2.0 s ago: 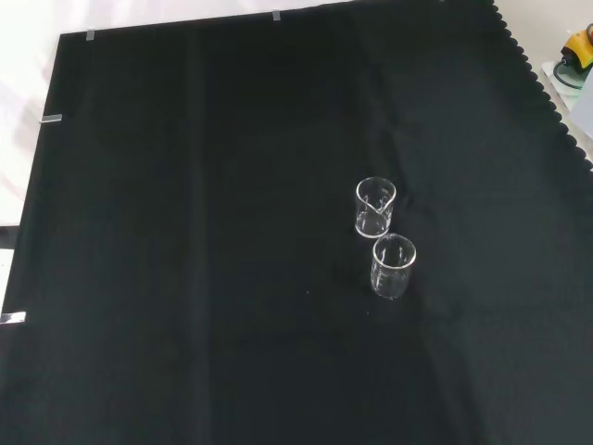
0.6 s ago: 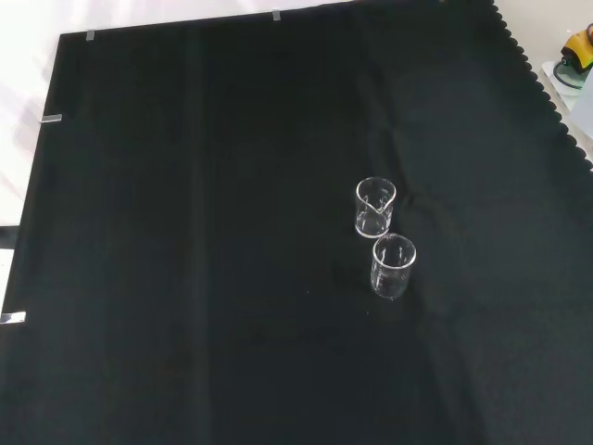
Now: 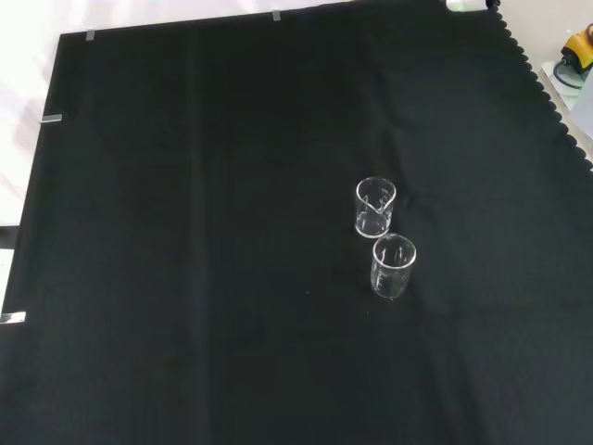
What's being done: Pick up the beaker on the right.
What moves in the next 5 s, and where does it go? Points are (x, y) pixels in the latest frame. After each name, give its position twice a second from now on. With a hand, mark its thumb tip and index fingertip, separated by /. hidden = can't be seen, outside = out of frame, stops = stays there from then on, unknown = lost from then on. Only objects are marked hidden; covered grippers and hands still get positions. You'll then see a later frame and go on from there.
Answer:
white five-fingered robot hand: (448, 6)/(389, 0) (419, 24)/(357, 2) (411, 37)/(349, 13) (403, 49)/(342, 25) (398, 62)/(337, 38) (406, 78)/(338, 59) (405, 114)/(336, 102) (406, 139)/(335, 132) (408, 153)/(335, 150) (408, 162)/(335, 162) (408, 171)/(335, 173)

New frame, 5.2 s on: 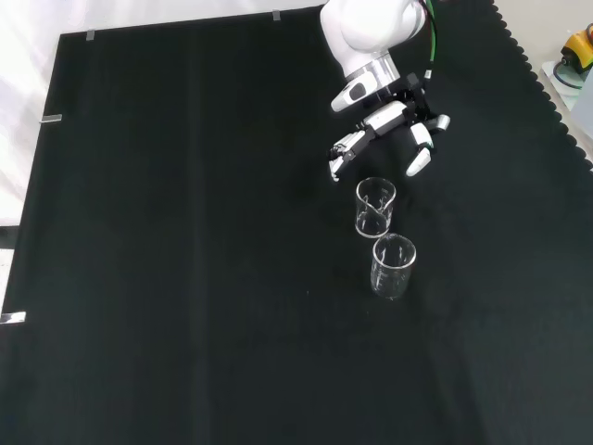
white five-fingered robot hand: (409, 174)/(335, 178) (408, 180)/(336, 184) (408, 185)/(336, 190) (407, 191)/(336, 196) (407, 198)/(336, 203) (407, 202)/(336, 209) (407, 204)/(338, 213) (406, 206)/(338, 215) (404, 208)/(336, 215) (400, 206)/(332, 213) (399, 207)/(332, 217)

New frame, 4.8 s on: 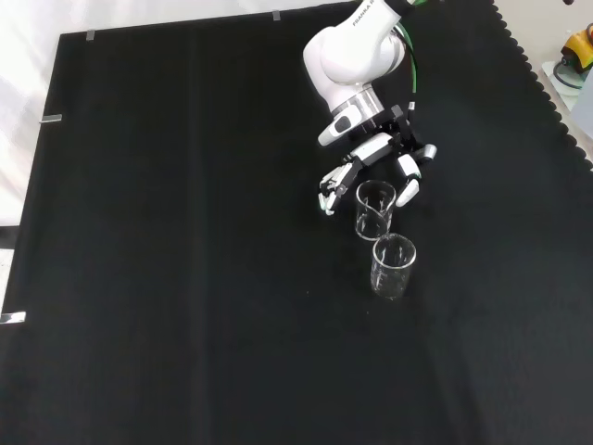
clear glass beaker: (374, 210) (374, 210) (375, 210) (375, 210) (375, 211) (373, 201) (379, 202) (379, 200) (380, 198) (380, 196) (379, 191)
white five-fingered robot hand: (397, 205)/(330, 213) (401, 211)/(335, 222) (400, 212)/(346, 223) (401, 214)/(353, 223) (398, 214)/(356, 222) (395, 204)/(355, 210) (410, 210)/(359, 209) (410, 209)/(359, 207) (410, 207)/(359, 205) (410, 205)/(359, 203) (409, 200)/(358, 197)

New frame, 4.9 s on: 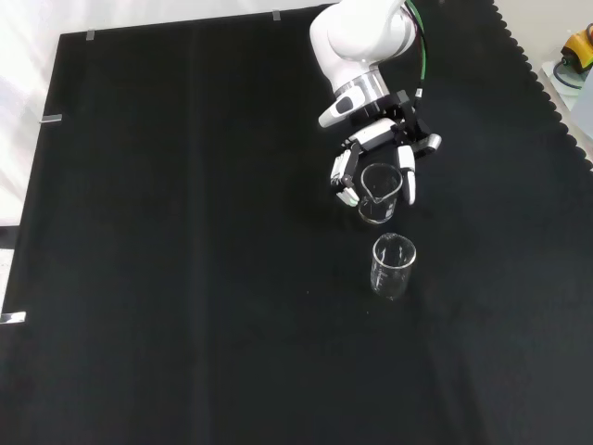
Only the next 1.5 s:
clear glass beaker: (379, 194) (378, 179) (378, 170) (378, 169)
white five-fingered robot hand: (410, 203)/(359, 200) (408, 188)/(358, 186) (408, 179)/(358, 178) (409, 178)/(358, 177)

